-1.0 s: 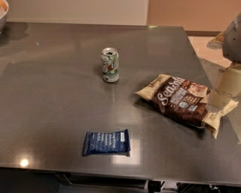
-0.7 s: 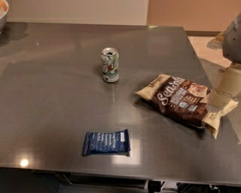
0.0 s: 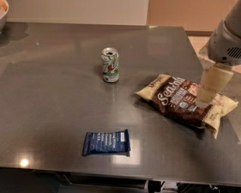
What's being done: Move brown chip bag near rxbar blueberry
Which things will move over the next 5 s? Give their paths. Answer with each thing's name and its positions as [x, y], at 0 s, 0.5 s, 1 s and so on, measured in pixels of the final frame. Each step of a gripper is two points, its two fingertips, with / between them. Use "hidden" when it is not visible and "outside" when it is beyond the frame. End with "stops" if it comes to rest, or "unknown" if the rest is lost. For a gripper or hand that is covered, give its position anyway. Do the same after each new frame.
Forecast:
brown chip bag: [186, 103] [186, 103] [186, 103] [186, 103] [186, 103] [186, 102] [184, 98] [181, 95] [176, 95] [167, 100] [161, 105]
robot gripper: [201, 106]/[200, 55] [202, 110]/[202, 63] [204, 117]/[205, 71] [203, 122]/[206, 79] [201, 124]/[206, 85] [199, 122]/[203, 93] [197, 111]/[199, 96] [195, 102]/[196, 93] [191, 100]/[192, 91] [182, 105]/[184, 96] [177, 110]/[178, 100]

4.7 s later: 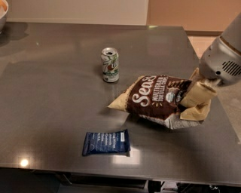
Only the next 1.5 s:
brown chip bag: [164, 101] [160, 107] [157, 113] [154, 117]
robot gripper: [180, 107]/[181, 97] [175, 112]/[176, 102] [171, 117]/[172, 106] [168, 121]/[169, 109]

